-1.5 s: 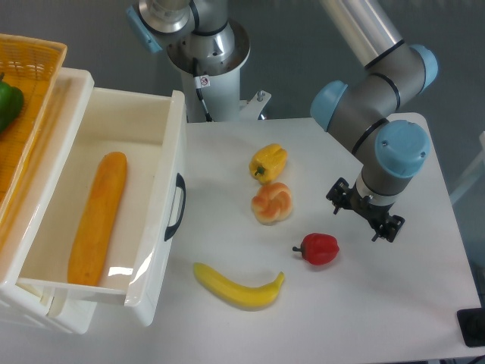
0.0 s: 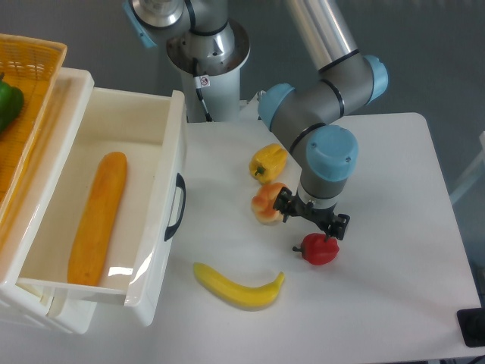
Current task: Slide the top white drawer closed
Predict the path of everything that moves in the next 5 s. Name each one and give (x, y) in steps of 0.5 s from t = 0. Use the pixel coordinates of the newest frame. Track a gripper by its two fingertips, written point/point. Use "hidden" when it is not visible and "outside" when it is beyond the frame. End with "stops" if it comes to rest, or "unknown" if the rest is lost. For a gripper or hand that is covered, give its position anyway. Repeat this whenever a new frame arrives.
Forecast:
top white drawer with black handle: (108, 202) (108, 202) (108, 202) (108, 202) (101, 201) (95, 200) (81, 200) (62, 200) (48, 198) (40, 198) (33, 197)
long orange baguette: (98, 218) (98, 218) (98, 218) (98, 218) (92, 218) (85, 217) (71, 217) (52, 216) (42, 215) hidden hidden
gripper: (323, 236)/(286, 218) (285, 228)/(274, 224) (215, 213)/(215, 213) (194, 206)/(194, 206) (189, 205)/(189, 205) (178, 201)/(178, 201) (160, 202)/(160, 202) (140, 207)/(140, 207) (121, 209)/(121, 209) (103, 209)/(103, 209) (96, 210)/(96, 210)

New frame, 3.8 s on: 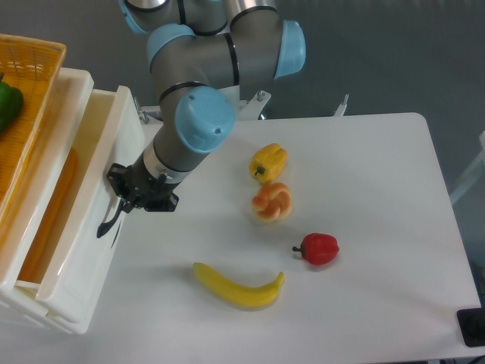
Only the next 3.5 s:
top white drawer with black handle: (51, 199) (43, 198) (35, 197) (27, 196) stops
gripper: (127, 207)/(127, 207) (108, 210)/(108, 210) (97, 208)/(97, 208) (106, 214)/(98, 210) (179, 223)/(146, 212) (277, 231)/(233, 226) (367, 229)/(322, 221) (415, 215)/(374, 197)

